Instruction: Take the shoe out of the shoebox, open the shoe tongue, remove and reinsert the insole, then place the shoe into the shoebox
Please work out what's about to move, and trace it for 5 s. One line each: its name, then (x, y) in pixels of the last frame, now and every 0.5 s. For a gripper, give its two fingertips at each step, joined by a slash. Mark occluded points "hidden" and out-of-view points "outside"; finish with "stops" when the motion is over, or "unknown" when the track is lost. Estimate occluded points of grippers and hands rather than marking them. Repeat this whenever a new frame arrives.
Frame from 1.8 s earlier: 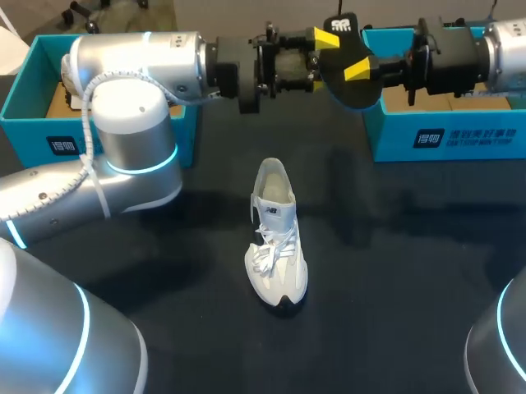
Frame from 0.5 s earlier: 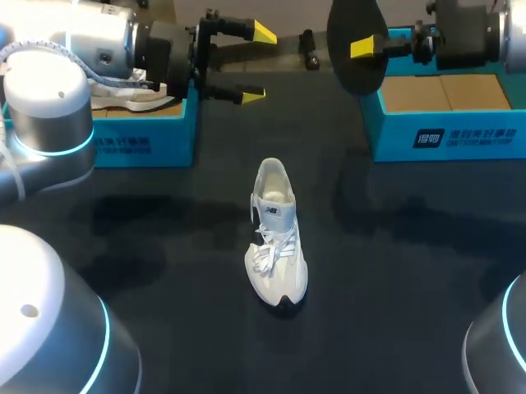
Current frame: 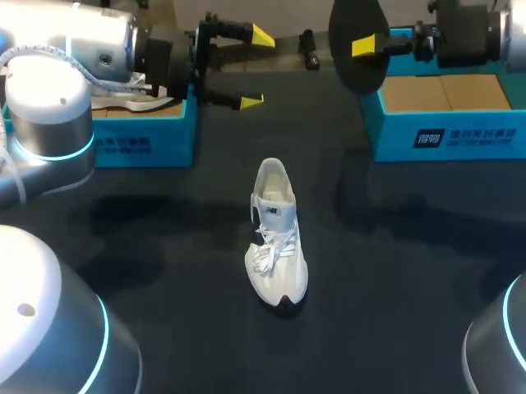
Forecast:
black insole: (358, 30) (343, 26) (333, 23) (328, 30) (321, 40) (309, 54) (298, 64) (295, 70) (293, 87) (283, 102) (275, 108)
robot's left gripper: (273, 48)/(262, 98) (264, 69)/(250, 119) (264, 67)/(249, 118) (252, 83)/(235, 131) (232, 113)/(217, 153) (218, 138)/(214, 172) (217, 156)/(215, 189) (218, 158)/(216, 190) (220, 168)/(219, 199) (220, 169)/(219, 198) (216, 172)/(213, 201)
robot's right gripper: (354, 51)/(354, 51) (339, 54)/(340, 54) (333, 52)/(333, 51) (331, 54)/(332, 53) (317, 76)/(318, 76) (306, 95)/(306, 95) (289, 109)/(290, 109) (289, 110)/(289, 109) (289, 131)/(289, 130) (272, 148)/(273, 147) (269, 148)/(269, 147)

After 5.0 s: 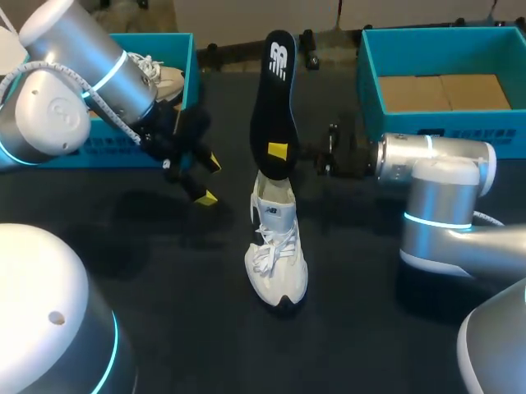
black insole: (275, 108) (265, 122) (270, 124) (271, 128) (273, 133) (274, 138) (273, 142) (273, 147) (272, 155) stops
robot's left gripper: (216, 172)/(213, 201) (212, 175)/(209, 204) (210, 178)/(207, 206) (209, 181)/(205, 209) (210, 184)/(206, 212) (213, 187)/(209, 215) (217, 183)/(214, 213) (226, 181)/(223, 211) stops
robot's right gripper: (269, 148)/(269, 147) (259, 161)/(259, 160) (264, 162)/(264, 161) (268, 167)/(268, 166) (267, 170)/(267, 170) (269, 174)/(269, 173) (267, 177)/(268, 176) (266, 183)/(267, 182) (268, 192)/(268, 191) stops

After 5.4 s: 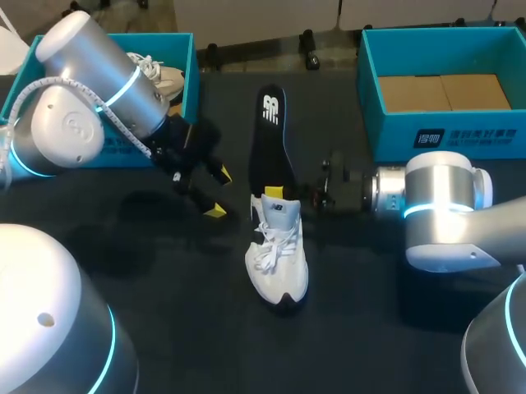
black insole: (272, 158) (271, 158) (271, 158) (270, 157) (271, 165) (272, 163) (272, 163) (271, 163) (271, 169) (269, 178) (269, 181)
robot's right gripper: (265, 192)/(267, 188) (267, 189)/(270, 184) (270, 181)/(273, 177) (272, 186)/(272, 185) (273, 195)/(273, 195) (270, 190)/(273, 186) (270, 177)/(274, 172) (268, 171)/(269, 171) (268, 179)/(269, 179) (266, 193)/(266, 192) (265, 182)/(268, 179)

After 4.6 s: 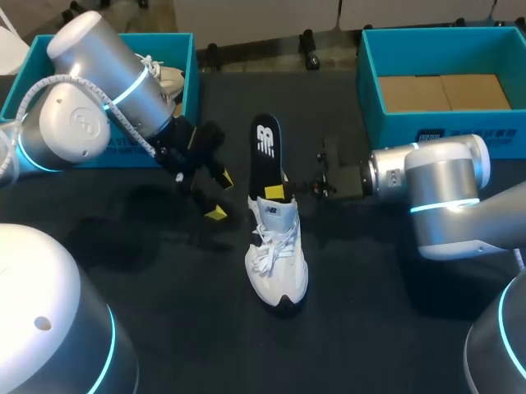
black insole: (268, 180) (270, 181) (271, 182) (271, 189) (272, 192) (272, 192) (270, 209) (274, 208) (275, 208) (274, 218) (274, 225)
robot's left gripper: (228, 188)/(223, 216) (226, 188)/(221, 215) (225, 189)/(220, 217) (225, 191)/(220, 219) (225, 189)/(219, 217) (222, 189)/(217, 217) (227, 185)/(220, 215) (232, 176)/(226, 206) stops
robot's right gripper: (266, 194)/(266, 194) (265, 180)/(267, 177) (264, 182)/(264, 182) (262, 197)/(262, 197) (261, 185)/(263, 182) (265, 178)/(265, 178) (262, 198)/(262, 197) (260, 193)/(262, 191) (267, 178)/(267, 178) (262, 191)/(263, 191) (261, 203)/(261, 203)

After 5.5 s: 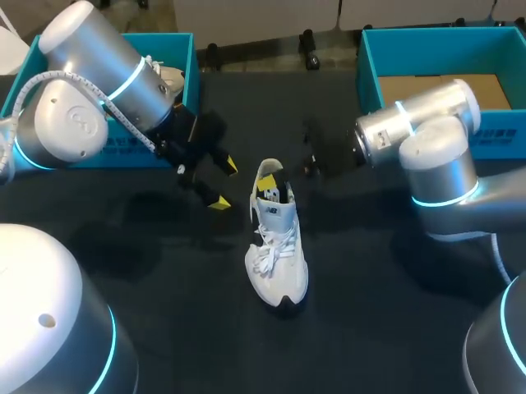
robot's left gripper: (232, 175)/(226, 206) (232, 175)/(226, 206) (232, 175)/(226, 206) (232, 175)/(226, 206) (232, 173)/(224, 204) (208, 144)/(199, 176) (181, 122)/(172, 156) (159, 95)/(152, 129) stops
robot's right gripper: (258, 187)/(261, 185) (256, 173)/(260, 170) (253, 155)/(256, 151) (264, 156)/(264, 156) (266, 152)/(266, 152) (271, 155)/(271, 155) (269, 166)/(269, 166) (272, 179)/(272, 179) (276, 191)/(276, 191) (275, 201)/(275, 201) (274, 203)/(274, 203)

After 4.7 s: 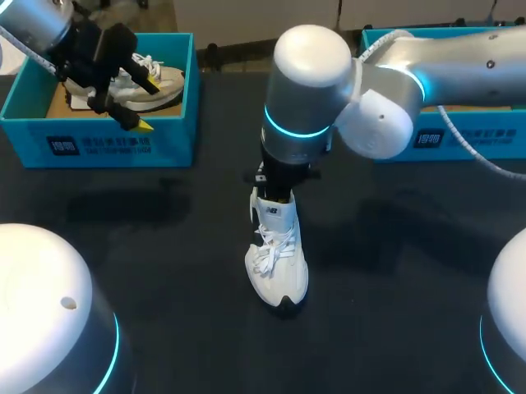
robot's right gripper: (274, 204)/(274, 204) (272, 194)/(272, 194) (273, 195)/(273, 195) (270, 192)/(270, 192) (271, 202)/(271, 202) (270, 199)/(270, 199) (274, 207)/(274, 207) (261, 210)/(285, 209) (255, 215)/(297, 215) (252, 214)/(295, 213) (247, 210)/(292, 209)

